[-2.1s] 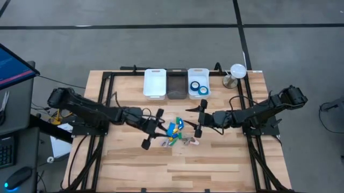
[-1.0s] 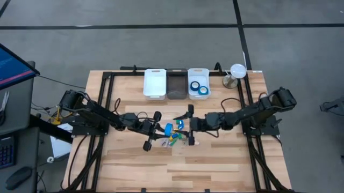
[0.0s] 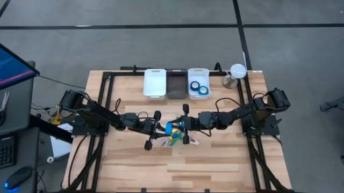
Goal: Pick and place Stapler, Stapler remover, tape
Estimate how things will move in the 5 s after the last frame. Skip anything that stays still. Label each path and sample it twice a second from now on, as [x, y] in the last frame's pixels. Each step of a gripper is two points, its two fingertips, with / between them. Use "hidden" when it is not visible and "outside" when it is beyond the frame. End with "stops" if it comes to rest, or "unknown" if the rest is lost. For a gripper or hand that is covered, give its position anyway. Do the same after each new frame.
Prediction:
blue tape roll: [169, 128] [169, 129] [170, 128] [173, 125] [177, 105] [191, 82] [201, 74] [201, 75] hidden hidden hidden
robot's left gripper: [171, 135]/[170, 136] [171, 132]/[170, 137] [172, 129]/[170, 138] [158, 122]/[156, 130] stops
robot's right gripper: [168, 124]/[168, 122] [168, 124]/[168, 123] [169, 124]/[169, 123] [172, 121]/[172, 120] [177, 103]/[177, 102] [193, 77]/[194, 76] [203, 72]/[204, 71] stops

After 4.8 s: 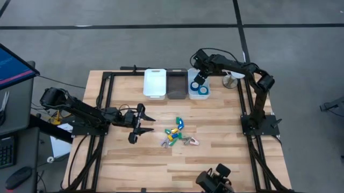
robot's left gripper: [155, 121]/[154, 129] [155, 121]/[154, 129] [155, 122]/[154, 129] [155, 121]/[154, 129] [155, 121]/[154, 129] [155, 121]/[154, 129] [156, 122]/[154, 129] [156, 128]/[154, 135] [157, 126]/[155, 133] [163, 122]/[163, 129] [164, 119]/[165, 125]
robot's right gripper: [203, 74]/[204, 72] [203, 74]/[204, 73] [204, 75]/[205, 73] [204, 75]/[206, 73] [203, 77]/[206, 73] [197, 69]/[200, 65] [189, 90]/[190, 86] [193, 120]/[193, 115] stops

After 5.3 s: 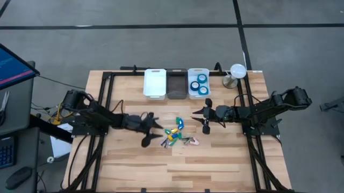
lavender staple remover: [165, 143] [165, 143] [165, 143] [166, 143] [166, 143] [166, 144] [166, 146] [166, 149] [167, 150] [169, 146] [169, 137]
robot's left gripper: [163, 130]/[163, 137] [160, 136]/[160, 142] [159, 137]/[161, 141] [162, 138]/[164, 142] [162, 142]/[163, 146] [161, 144]/[161, 146] [160, 146]/[160, 146] [161, 146]/[161, 146] [163, 147]/[163, 147] [165, 143]/[165, 143] [167, 134]/[167, 134]

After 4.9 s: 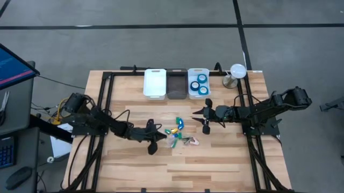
lavender staple remover: [170, 140] [165, 127] [160, 113] [157, 104] [154, 87] [152, 75] [154, 75] [156, 79] [156, 80] [155, 81] [158, 88]
robot's left gripper: [167, 136]/[167, 136] [164, 123]/[164, 123] [155, 109]/[155, 109] [154, 102]/[154, 102] [150, 86]/[150, 86] [148, 73]/[148, 73] [154, 74]/[154, 74] [155, 77]/[155, 78] [153, 79]/[153, 79] [154, 78]/[154, 78] [158, 86]/[158, 86]

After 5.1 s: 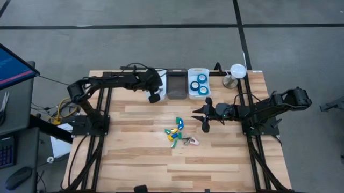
robot's left gripper: [158, 88]/[158, 88] [158, 90]/[158, 90] [158, 89]/[158, 90] [154, 78]/[155, 80] [157, 93]/[157, 95] [159, 126]/[159, 128] [162, 132]/[162, 133] stops
robot's right gripper: [192, 116]/[192, 112] [192, 116]/[192, 113] [192, 117]/[192, 113] [192, 117]/[192, 113] [192, 117]/[193, 113] [193, 126]/[193, 123] [197, 137]/[197, 134] [196, 135]/[196, 131] [194, 139]/[194, 135] stops

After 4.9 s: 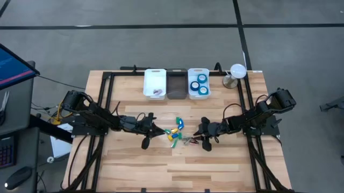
pink staple remover: [194, 142] [193, 141] [191, 137] [186, 129] [182, 122] [180, 118] stops
robot's left gripper: [165, 132]/[165, 134] [165, 132]/[165, 134] [165, 132]/[165, 134] [167, 131]/[166, 133] [173, 129]/[172, 131] [176, 121]/[175, 126] [177, 119]/[177, 124] [177, 119]/[177, 123] [177, 119]/[177, 123] stops
robot's right gripper: [193, 139]/[193, 136] [194, 136]/[194, 136] [192, 135]/[192, 135] [186, 120]/[186, 120] [181, 113]/[181, 113] [181, 116]/[181, 116] [181, 115]/[181, 115] stops

